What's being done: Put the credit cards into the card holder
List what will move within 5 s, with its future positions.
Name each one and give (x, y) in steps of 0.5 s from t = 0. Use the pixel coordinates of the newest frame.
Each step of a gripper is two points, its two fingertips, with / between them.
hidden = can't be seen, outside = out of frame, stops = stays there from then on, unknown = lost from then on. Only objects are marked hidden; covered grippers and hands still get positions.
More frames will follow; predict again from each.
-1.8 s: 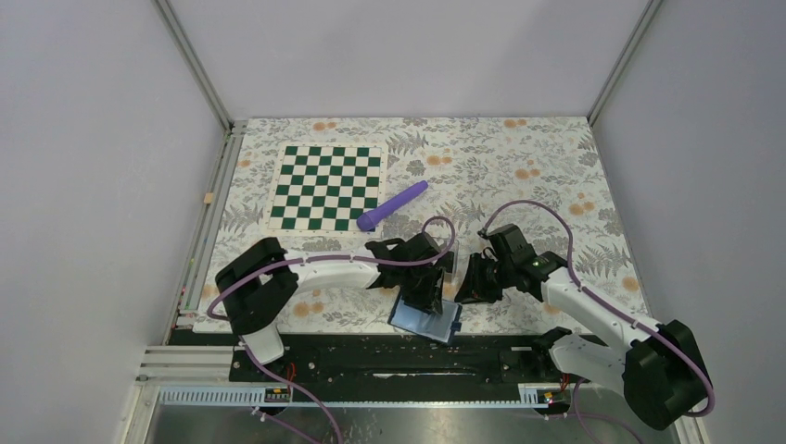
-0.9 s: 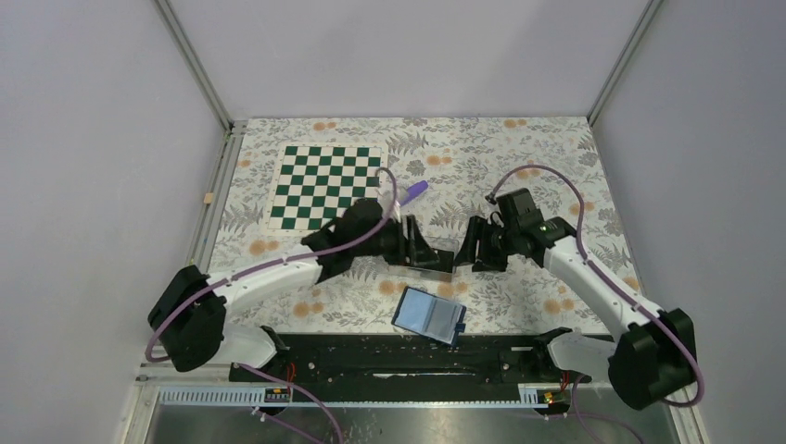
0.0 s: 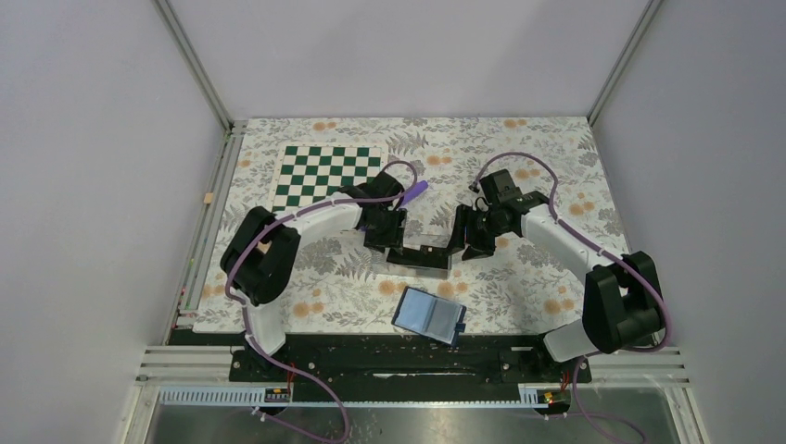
black credit card: (408, 256) (413, 254) (414, 254) (416, 255) (418, 255) (419, 255) (421, 255) (425, 254) (428, 253) (430, 251) (432, 248)
robot's left gripper: (385, 251)/(401, 252) (396, 254)/(411, 255) (400, 257)/(415, 257) (403, 255)/(417, 254) (416, 252)/(428, 250) (399, 255)/(414, 253) (417, 254)/(429, 252) (414, 254)/(426, 252) (418, 252)/(427, 251) (428, 243)/(434, 242) (433, 251)/(433, 250)

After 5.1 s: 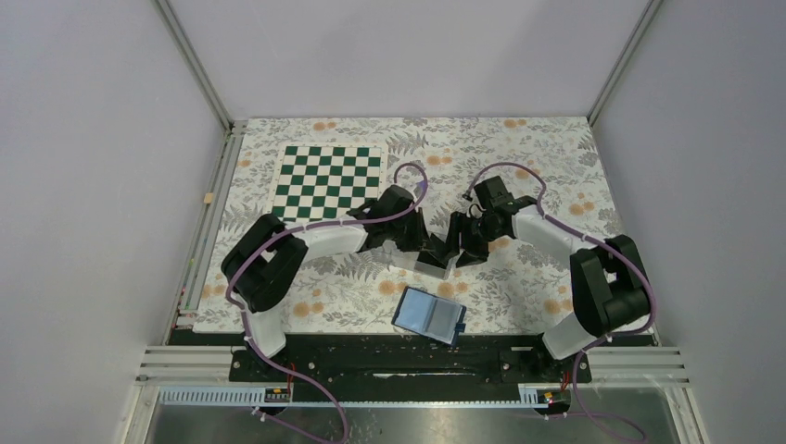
black credit card: (432, 247) (425, 242) (413, 282) (415, 301) (418, 316) (431, 305) (443, 300) (450, 299) (451, 302) (442, 299) (441, 300)
robot's left gripper: (433, 247)/(433, 247) (420, 224)/(420, 225) (402, 291)/(402, 292) (406, 306)/(406, 306) (406, 304)/(408, 308) (393, 298)/(404, 300) (397, 304)/(406, 302) (406, 314)/(412, 312) stops
robot's right gripper: (440, 259)/(455, 264) (450, 244)/(471, 241) (426, 296)/(433, 289) (412, 307)/(414, 304) (413, 313)/(413, 313) (431, 301)/(431, 301) (442, 297)/(442, 297) (449, 293)/(449, 293) (451, 301)/(451, 301) (442, 296)/(442, 296) (441, 298)/(441, 298)

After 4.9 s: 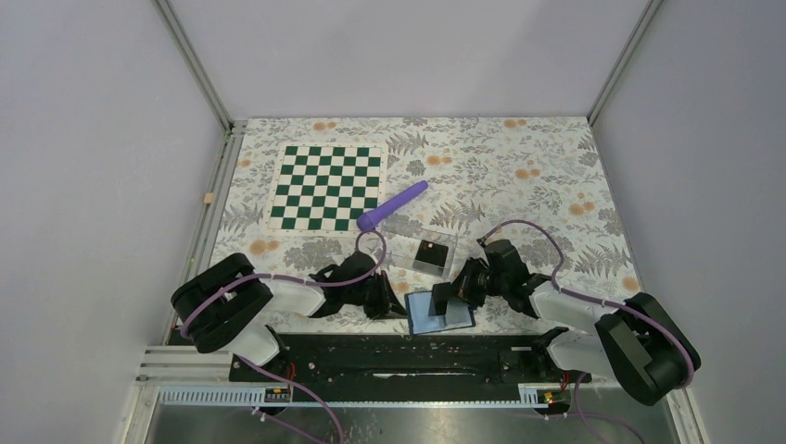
blue card holder: (440, 312) (441, 310) (443, 309) (443, 314) (443, 317) (446, 315) (452, 310) (457, 310) (463, 311) (471, 311) (484, 311)
black credit card: (441, 299) (440, 303) (440, 306) (442, 311) (440, 315) (438, 314) (438, 309) (443, 309) (448, 311) (456, 313) (469, 313)
robot's left gripper: (406, 315)/(407, 315) (409, 314)/(410, 314) (412, 315)/(413, 314) (412, 314)/(412, 314) (414, 308)/(414, 308) (416, 305)/(416, 305) (421, 305)/(421, 305) (426, 309)/(427, 309) (422, 308)/(424, 308) (423, 306)/(436, 301) (426, 303)/(446, 296)
robot's right gripper: (440, 297)/(440, 297) (441, 304)/(441, 304) (441, 307)/(441, 307) (440, 307)/(440, 307) (440, 315)/(440, 315) (437, 309)/(437, 309) (433, 304)/(434, 305) (431, 302)/(445, 307) (428, 306)/(444, 310) (432, 307)/(459, 310) (447, 311)/(476, 310)

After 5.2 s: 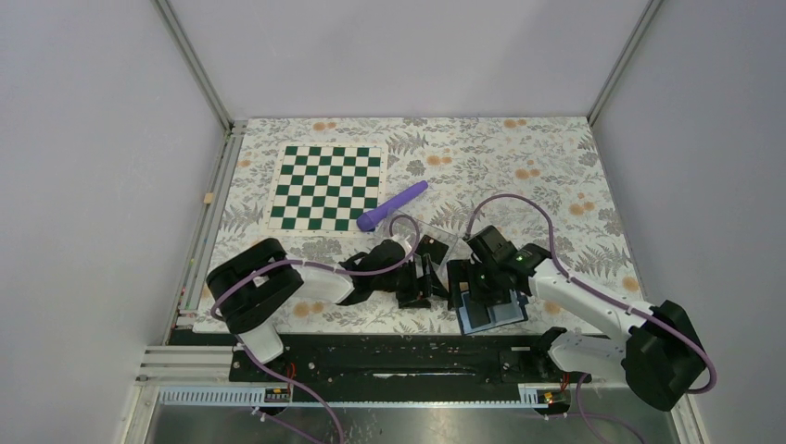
blue card holder: (490, 310) (488, 313) (485, 313) (471, 319) (461, 318) (463, 315) (465, 316) stops
black credit card: (475, 313) (473, 315) (470, 315) (455, 320) (446, 319) (448, 314) (449, 314) (451, 314) hidden hidden hidden
robot's right gripper: (449, 307)/(481, 305) (464, 311)/(487, 308) (460, 312)/(480, 310) (449, 317)/(464, 317) (438, 313)/(457, 315) (449, 297)/(473, 300) (470, 304)/(494, 311) (460, 302)/(475, 307) (442, 300)/(454, 307) (455, 300)/(466, 304) (460, 312)/(469, 316)

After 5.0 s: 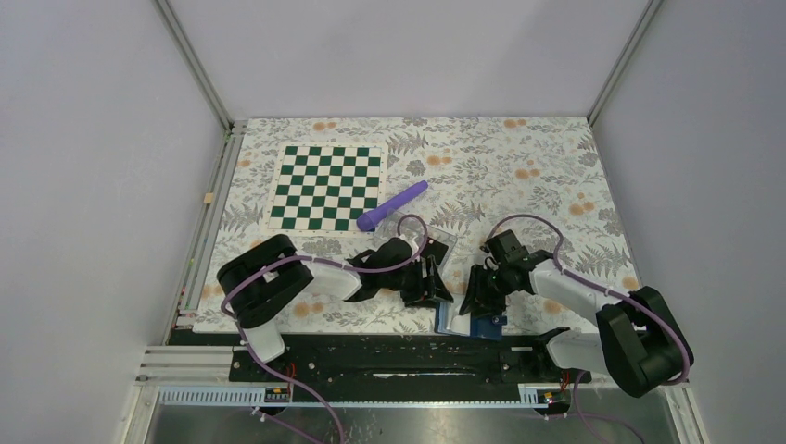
blue card holder: (470, 318) (466, 321) (462, 321) (457, 315) (455, 310) (456, 307) (447, 302) (438, 301) (429, 302) stops
robot's left gripper: (437, 305)/(453, 300) (437, 303)/(450, 299) (438, 300)/(449, 297) (438, 300)/(450, 298) (425, 313)/(440, 314) (438, 312)/(443, 312) (427, 306)/(430, 306) (415, 301)/(417, 302) stops
robot's right gripper: (460, 312)/(470, 316) (452, 316)/(461, 320) (449, 315)/(459, 319) (447, 313)/(456, 318) (442, 304)/(452, 309) (436, 296)/(453, 305) (444, 298)/(466, 305) (445, 298)/(471, 299) (442, 306)/(468, 303) (437, 309)/(463, 303) (449, 302)/(468, 296)

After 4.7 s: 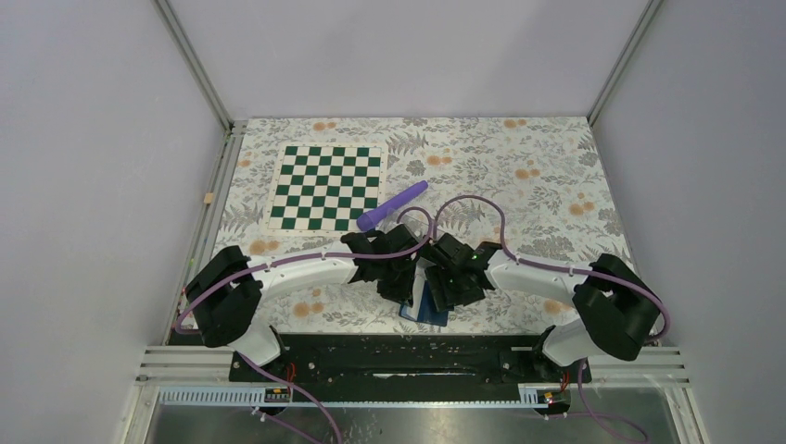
robot's left gripper: (408, 303)/(411, 304) (408, 303)/(411, 303) (407, 304)/(410, 304) (418, 300)/(438, 301) (435, 315)/(450, 313) (432, 313)/(432, 313) (428, 313)/(428, 313) (427, 317)/(428, 317) (417, 312)/(417, 312) (417, 308)/(426, 308) (420, 309)/(426, 308)
robot's right gripper: (439, 309)/(463, 302) (457, 301)/(470, 297) (454, 305)/(454, 305) (451, 306)/(451, 306) (455, 308)/(455, 308) (448, 305)/(448, 305) (439, 305)/(439, 305) (425, 301)/(440, 302) (421, 295)/(432, 296) (418, 296)/(426, 297) (422, 299)/(423, 299)

